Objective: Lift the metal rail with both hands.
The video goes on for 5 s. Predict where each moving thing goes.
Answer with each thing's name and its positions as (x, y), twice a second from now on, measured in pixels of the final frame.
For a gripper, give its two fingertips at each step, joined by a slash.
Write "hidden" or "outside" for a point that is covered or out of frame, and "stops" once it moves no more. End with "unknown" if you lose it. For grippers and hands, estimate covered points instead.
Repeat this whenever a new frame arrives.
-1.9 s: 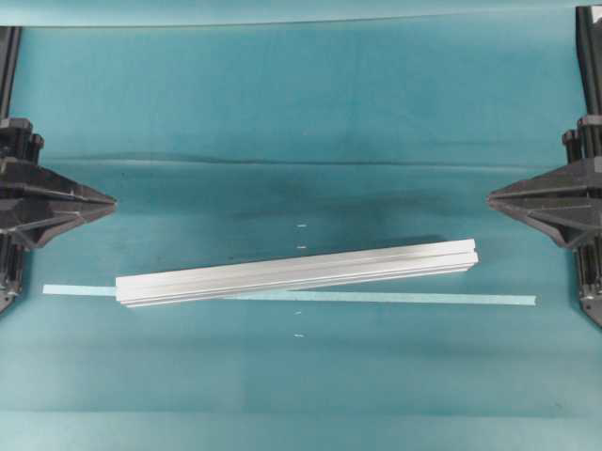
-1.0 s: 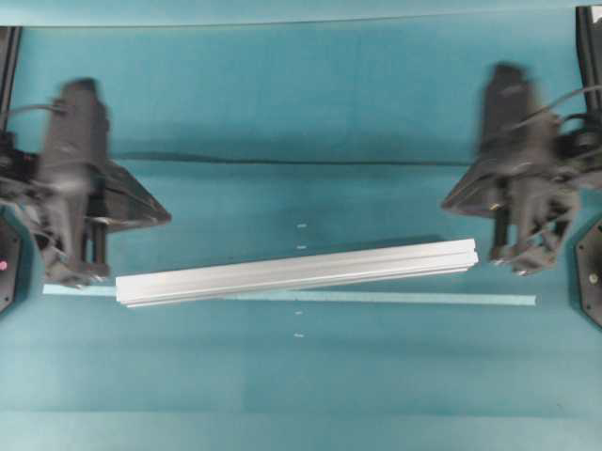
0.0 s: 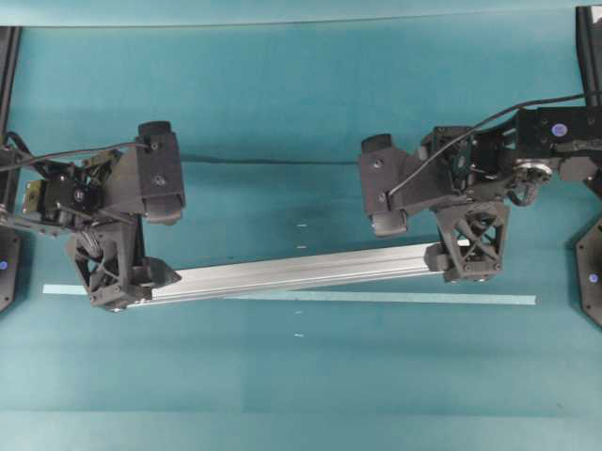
silver metal rail: (297, 272) (297, 272) (297, 272) (297, 272) (297, 272) (297, 272) (296, 268) (297, 267) (295, 253) (301, 223) (304, 219)
robot's left gripper: (183, 214)/(189, 283) (183, 220)/(194, 286) (188, 232)/(200, 295) (193, 240)/(204, 300) (197, 244)/(207, 303) (191, 248)/(199, 305) (198, 271)/(200, 292) (199, 271)/(201, 292) (194, 255)/(196, 278) (188, 213)/(189, 238) (186, 204)/(186, 229)
robot's right gripper: (426, 268)/(412, 201) (430, 271)/(416, 205) (431, 277)/(418, 214) (427, 285)/(415, 224) (419, 289)/(408, 230) (416, 290)/(406, 233) (411, 274)/(407, 250) (411, 274)/(407, 250) (420, 262)/(415, 237) (435, 245)/(431, 217) (434, 247)/(431, 218)

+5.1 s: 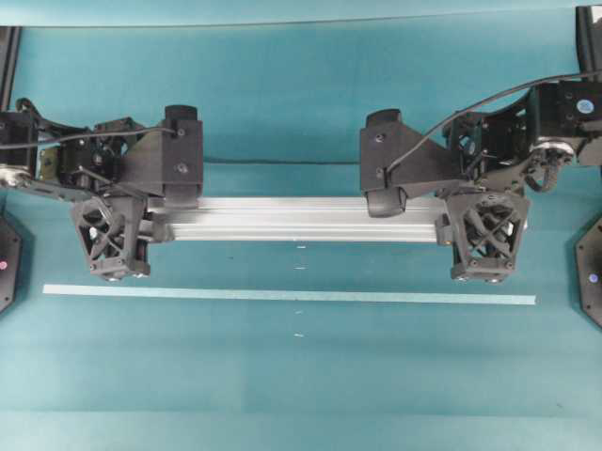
silver metal rail: (304, 219) (307, 222) (309, 195) (311, 177) (313, 196) (307, 223) (303, 250) (301, 262) (301, 267) (301, 271) (301, 272)
robot's left gripper: (187, 203)/(187, 229) (190, 193)/(190, 220) (181, 163)/(182, 193) (162, 140)/(163, 173) (168, 151)/(168, 182) (189, 202)/(189, 227) (198, 239)/(198, 262) (196, 249)/(196, 270) (201, 254)/(201, 275) (206, 257)/(206, 278) (206, 259)/(206, 280)
robot's right gripper: (435, 248)/(432, 220) (435, 259)/(433, 230) (461, 236)/(460, 204) (475, 217)/(474, 181) (473, 224)/(472, 190) (438, 257)/(438, 229) (423, 281)/(421, 256) (415, 289)/(414, 265) (412, 296)/(410, 272) stops

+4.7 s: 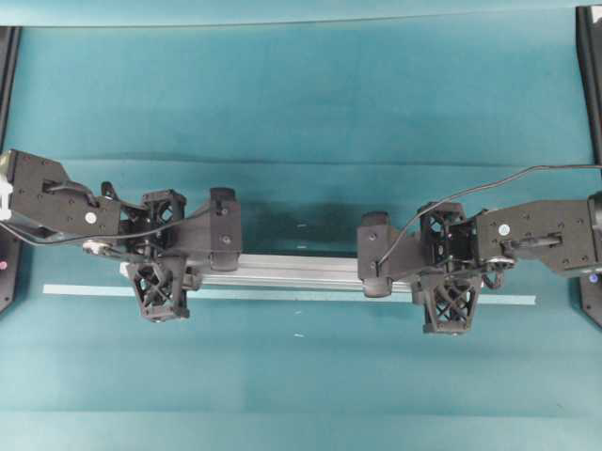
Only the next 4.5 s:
robot's left gripper: (206, 258)/(206, 279) (206, 260)/(206, 281) (205, 264)/(205, 285) (207, 265)/(207, 286) (207, 248)/(208, 303) (204, 246)/(203, 300) (176, 214)/(176, 276) (138, 176)/(139, 242) (122, 159)/(122, 229) (110, 151)/(108, 222)
robot's right gripper: (413, 297)/(411, 274) (410, 294)/(408, 270) (409, 294)/(407, 270) (406, 294)/(404, 270) (406, 308)/(404, 257) (400, 305)/(399, 245) (402, 262)/(406, 196) (438, 240)/(442, 168) (483, 222)/(485, 142) (511, 216)/(511, 133)

